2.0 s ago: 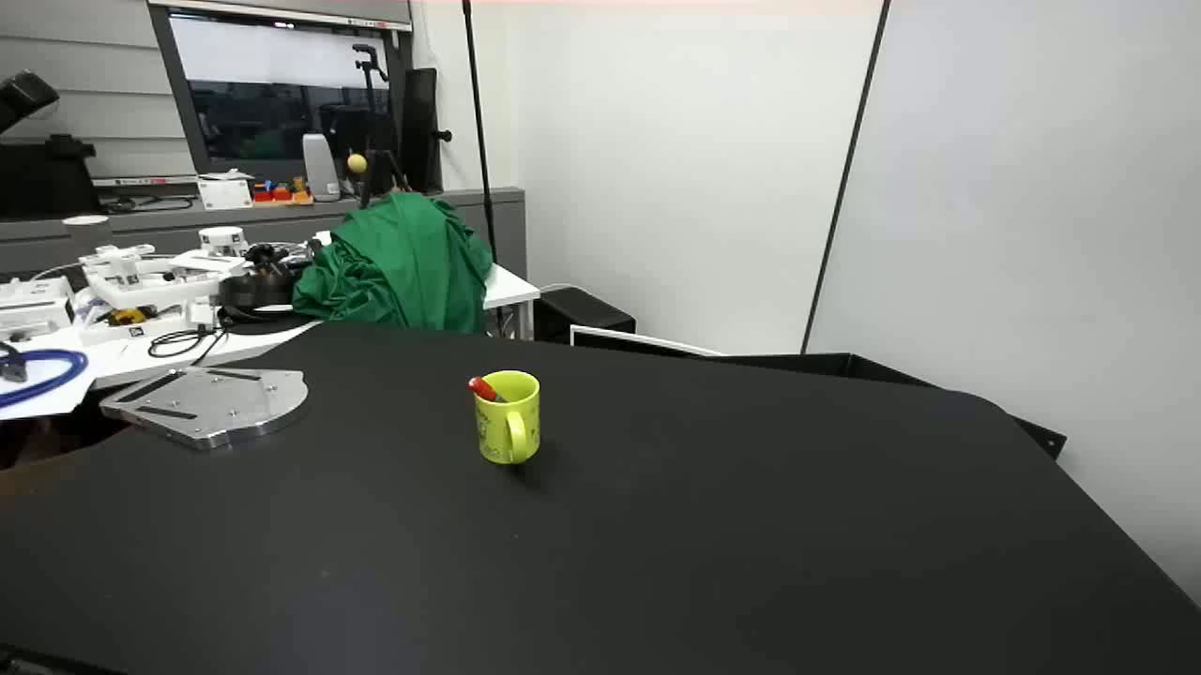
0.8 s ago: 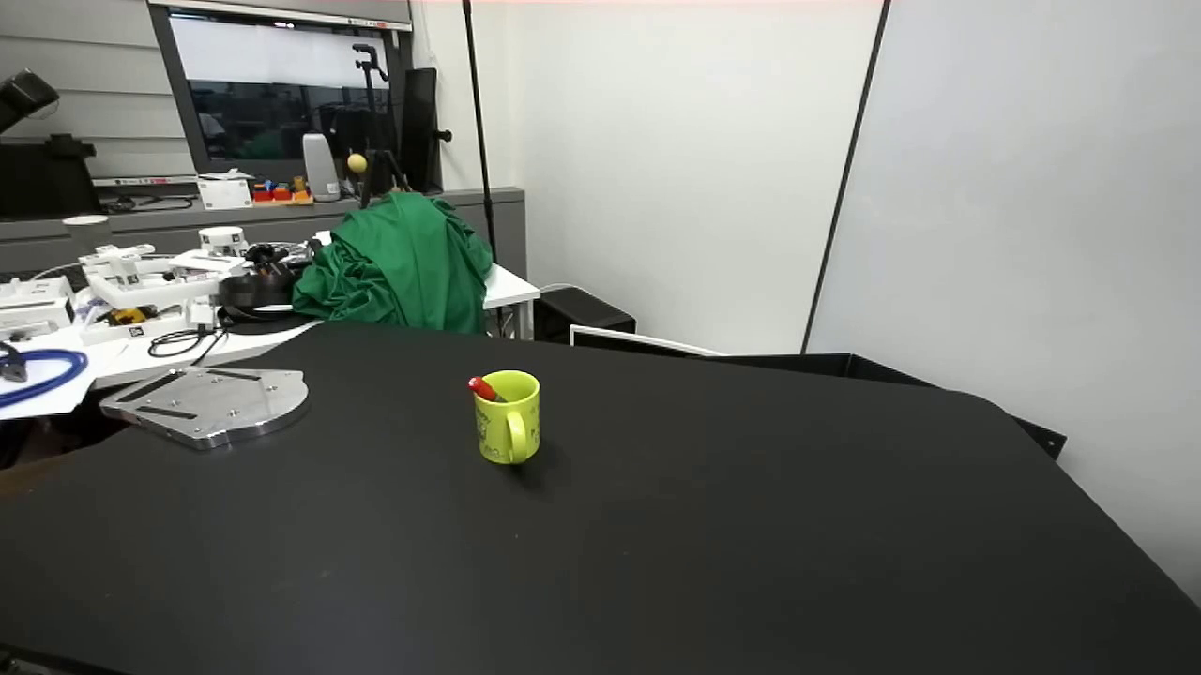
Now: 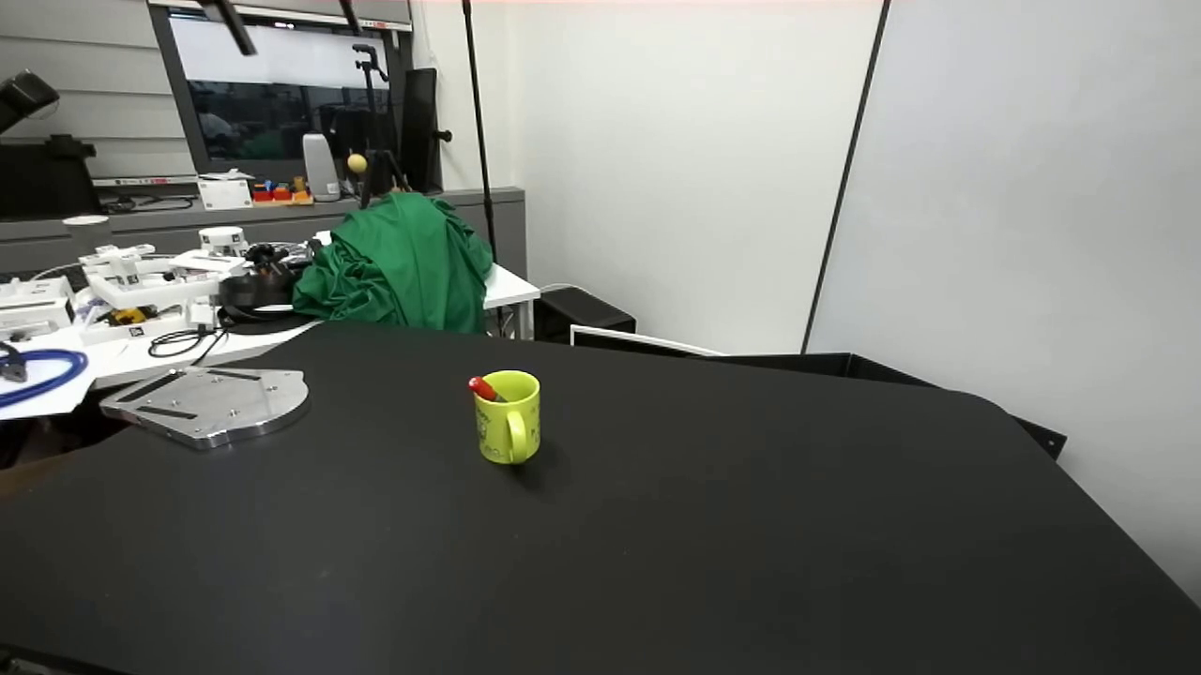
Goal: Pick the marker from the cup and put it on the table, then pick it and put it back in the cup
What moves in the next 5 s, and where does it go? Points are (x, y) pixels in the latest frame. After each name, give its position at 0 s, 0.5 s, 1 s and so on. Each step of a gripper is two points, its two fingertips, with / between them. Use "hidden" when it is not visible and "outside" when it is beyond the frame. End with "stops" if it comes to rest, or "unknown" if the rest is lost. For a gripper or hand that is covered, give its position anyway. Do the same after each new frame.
gripper: (358, 32)/(262, 54) (443, 153)/(375, 188) (483, 262)/(418, 293) (493, 322)/(429, 347) (490, 340)/(427, 363) (496, 348)/(433, 372) (527, 384)/(465, 410) (538, 380)/(478, 406) (536, 371)/(477, 397) (532, 363)/(474, 390) (526, 359)/(468, 385)

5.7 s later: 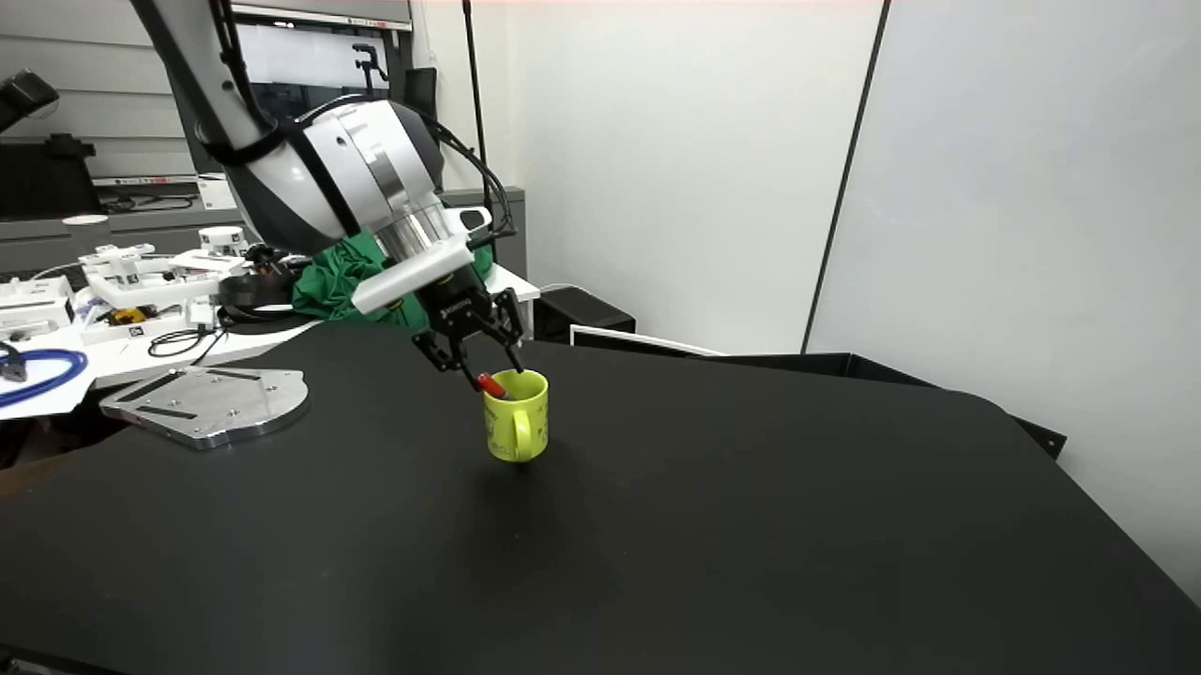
gray marker with red cap: (510, 403) (518, 401) (521, 396) (530, 368) (502, 346) (470, 325) (444, 334) (415, 387) (385, 439) (370, 464) (371, 457)
gripper: (519, 368)/(482, 385) (508, 374)/(496, 379) (513, 369)/(501, 374) (520, 336)/(509, 341) (492, 313)/(480, 317) (467, 283)/(454, 287) (441, 296)/(427, 298) (414, 372)/(399, 372) (394, 418)/(379, 417) (397, 431)/(384, 431) (402, 421)/(381, 423)

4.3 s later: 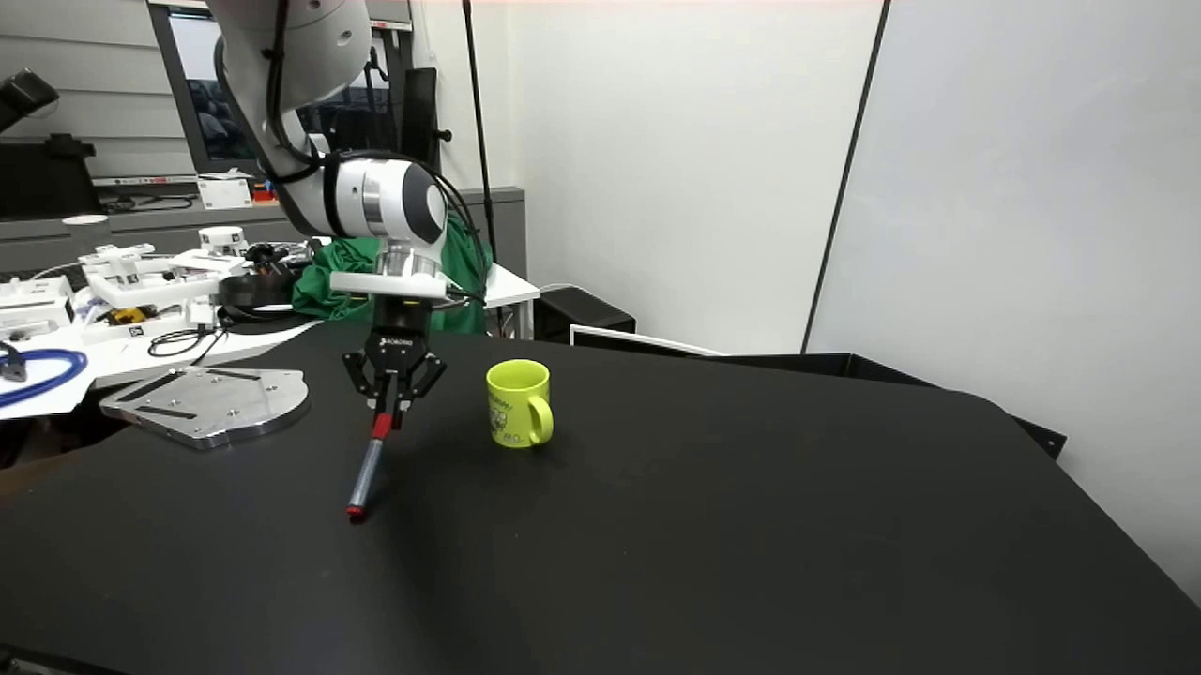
gripper: (395, 429)/(381, 429) (401, 424)/(387, 424) (409, 415)/(370, 417) (411, 381)/(348, 387) (387, 386)/(319, 392) (392, 413)/(320, 420) (411, 421)/(342, 427) (401, 436)/(333, 440) (403, 449)/(337, 452) (400, 465)/(341, 466) (386, 471)/(360, 471)

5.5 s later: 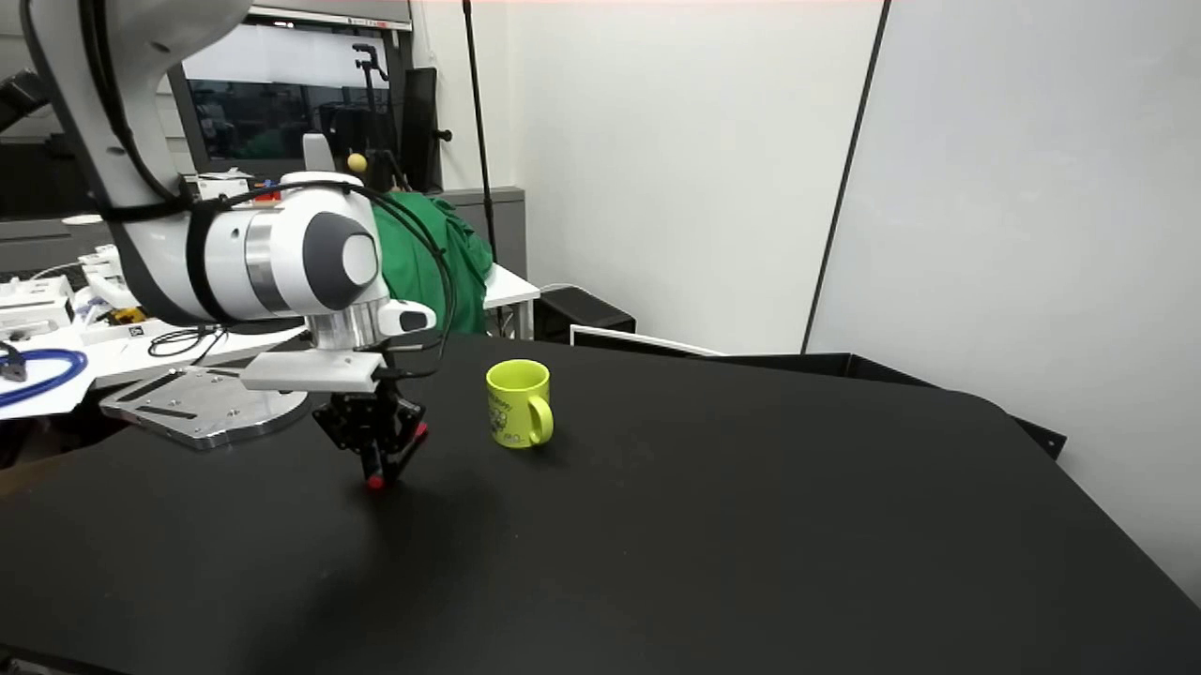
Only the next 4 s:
gray marker with red cap: (398, 456) (414, 418) (430, 380) (438, 352) (457, 338) (483, 341) (500, 366) (505, 389) (510, 397)
gripper: (391, 474)/(376, 473) (411, 448)/(398, 446) (416, 390)/(404, 386) (413, 340)/(404, 334) (438, 339)/(431, 330) (464, 328)/(457, 320) (479, 356)/(474, 347) (486, 383)/(479, 370) (493, 366)/(473, 336)

